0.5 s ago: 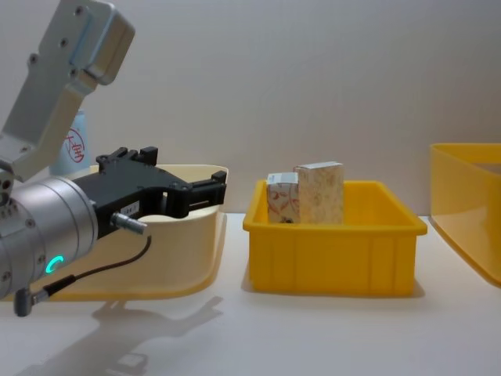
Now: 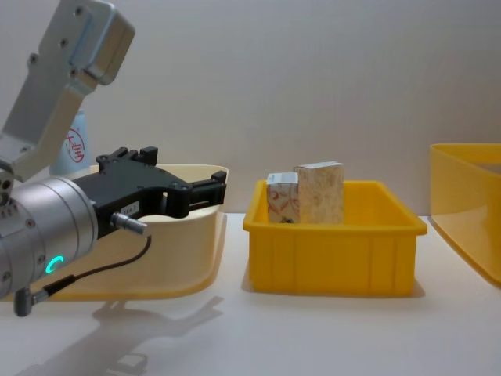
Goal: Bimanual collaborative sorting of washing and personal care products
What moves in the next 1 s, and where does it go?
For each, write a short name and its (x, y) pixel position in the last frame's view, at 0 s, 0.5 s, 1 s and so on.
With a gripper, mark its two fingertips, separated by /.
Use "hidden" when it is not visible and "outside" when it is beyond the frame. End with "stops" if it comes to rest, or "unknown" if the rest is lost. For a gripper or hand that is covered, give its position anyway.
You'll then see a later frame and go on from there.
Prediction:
right gripper: outside (486, 104)/(499, 97) (464, 91)/(499, 83)

